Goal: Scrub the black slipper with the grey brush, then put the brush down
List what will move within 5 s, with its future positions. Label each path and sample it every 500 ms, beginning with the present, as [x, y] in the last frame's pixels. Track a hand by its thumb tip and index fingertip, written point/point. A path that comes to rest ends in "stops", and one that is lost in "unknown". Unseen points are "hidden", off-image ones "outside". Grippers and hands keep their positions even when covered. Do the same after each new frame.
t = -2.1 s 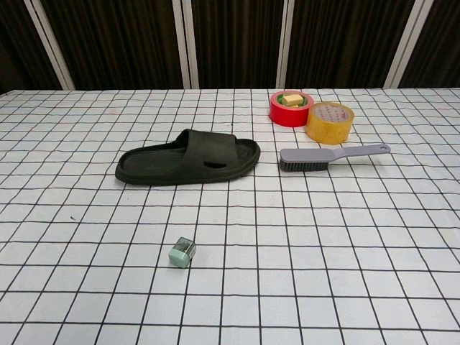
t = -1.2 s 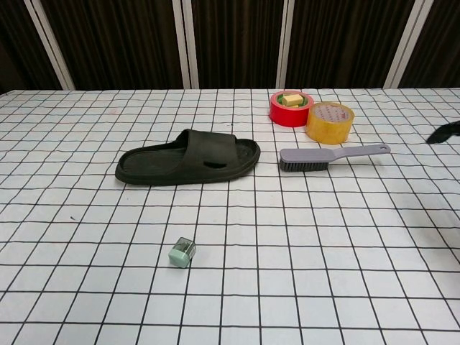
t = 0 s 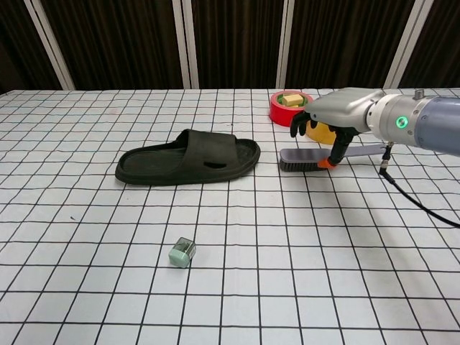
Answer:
grey brush: [329, 156] [329, 156] [329, 156] [329, 156] [329, 156] [330, 156] [332, 155] [335, 154] [329, 145] [314, 128] [264, 125]
left robot hand: outside outside outside outside outside outside outside outside outside [0, 198]/[32, 133] [67, 187]/[108, 133]
right robot hand: [318, 165]/[293, 136] [302, 172]/[279, 147] [299, 172]/[278, 151] [298, 170]/[278, 152] [300, 167]/[282, 150] [301, 165]/[285, 149] [303, 164]/[289, 148] [305, 162]/[291, 146] [300, 153]/[285, 135] [285, 136]/[270, 116] [233, 134]/[218, 114]

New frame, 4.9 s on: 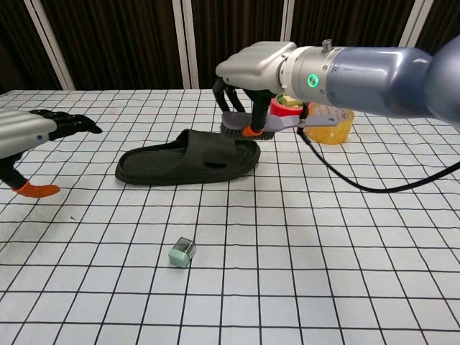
grey brush: [274, 124] [229, 129] [217, 120] [212, 122] [214, 124] [250, 123] [229, 135] [227, 137] [241, 137] [255, 132] [287, 113]
black slipper: [189, 160] [189, 160] [188, 156] [182, 146] [184, 148] [188, 155] [189, 158] [189, 160] [190, 159] stops
left robot hand: [59, 189]/[101, 132] [96, 182]/[133, 139] [104, 193]/[138, 157] [105, 194]/[138, 155] [107, 195]/[139, 157] [106, 197]/[139, 159] [107, 197]/[140, 159] [108, 196]/[141, 158] [108, 196]/[141, 158] [110, 197]/[142, 153] [99, 192]/[130, 123]
right robot hand: [243, 133]/[227, 113] [198, 137]/[182, 116] [185, 127]/[171, 105] [180, 128]/[167, 106] [184, 133]/[171, 111] [221, 132]/[208, 111] [197, 144]/[185, 123] [195, 146]/[183, 125] [211, 144]/[199, 123] [227, 137]/[216, 116] [258, 119]/[246, 96]

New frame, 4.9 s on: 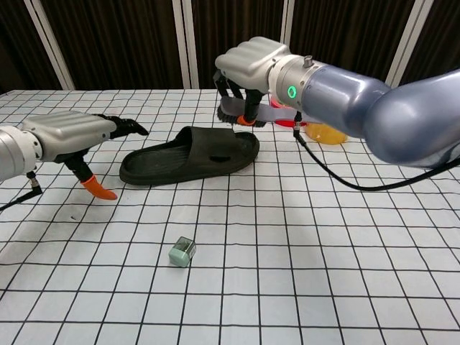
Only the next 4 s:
grey brush: [265, 114] [372, 106] [435, 157] [417, 177] [420, 179] [413, 180] stops
left robot hand: [116, 198]/[148, 134] [30, 170]/[56, 80] [3, 183]/[37, 90] [20, 190]/[53, 103] [21, 190]/[54, 104] [21, 189]/[53, 102] [22, 188]/[54, 102] [4, 181]/[26, 93] outside
right robot hand: [238, 120]/[226, 98] [340, 114]/[327, 91] [405, 167]/[389, 146] [385, 187]/[369, 165] [389, 189]/[372, 168] [381, 179]/[349, 155] [377, 176]/[339, 150] [371, 161]/[330, 119] outside

